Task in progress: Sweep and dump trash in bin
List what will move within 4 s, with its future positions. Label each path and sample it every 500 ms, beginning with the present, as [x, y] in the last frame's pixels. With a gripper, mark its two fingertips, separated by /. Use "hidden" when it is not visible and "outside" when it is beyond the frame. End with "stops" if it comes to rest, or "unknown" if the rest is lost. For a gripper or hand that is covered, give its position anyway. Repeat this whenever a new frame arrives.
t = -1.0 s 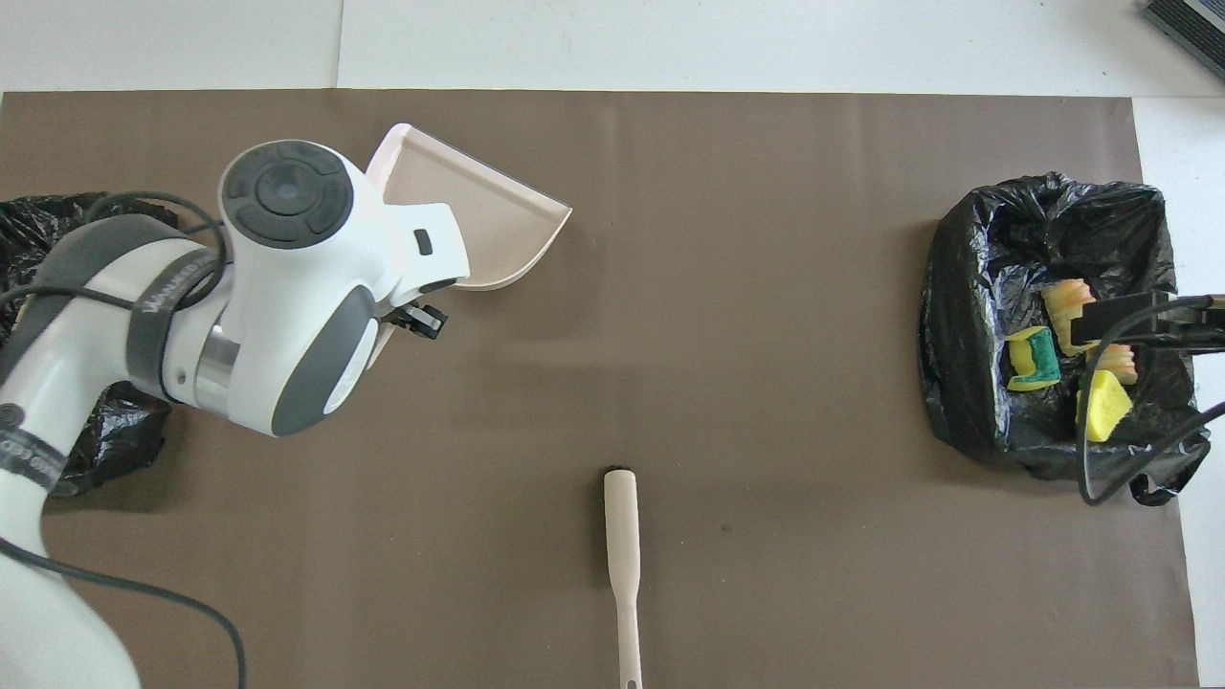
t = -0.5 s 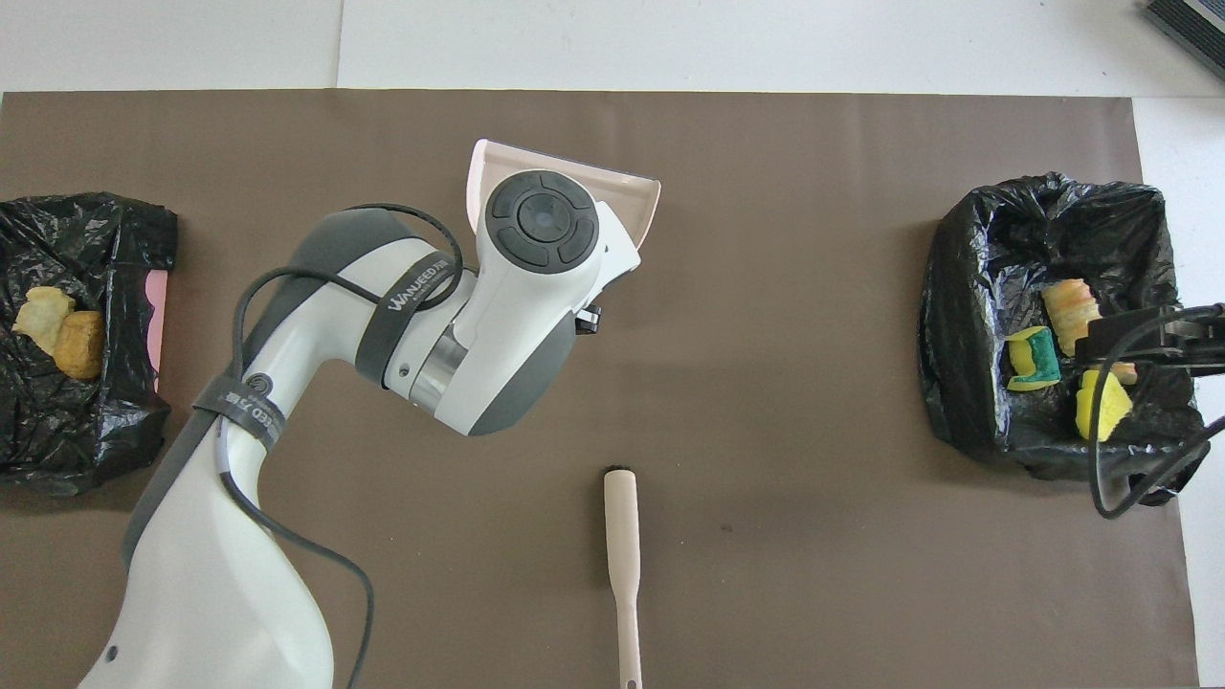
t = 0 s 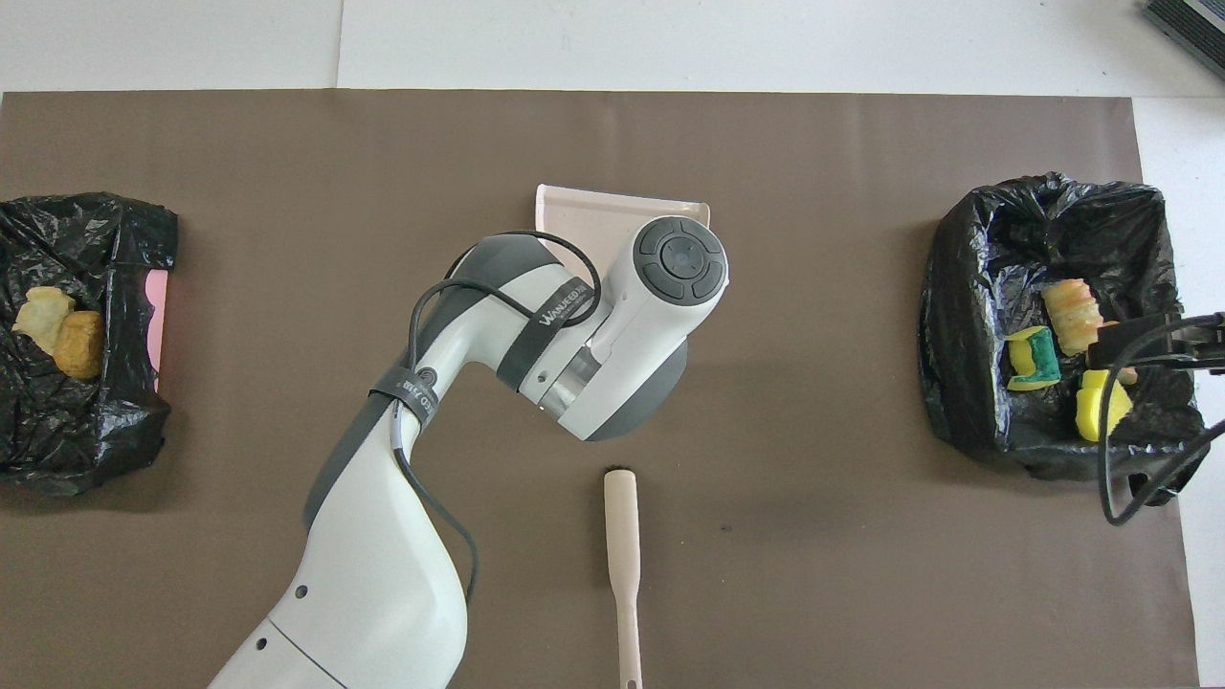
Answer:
robot's left gripper: [625, 345]/[602, 342] [631, 338]/[593, 335] [568, 306]/[488, 303] [343, 336]/[244, 323] [121, 345]/[8, 326] [26, 353]/outside [4, 346]/outside [19, 349]/outside [30, 361]/outside

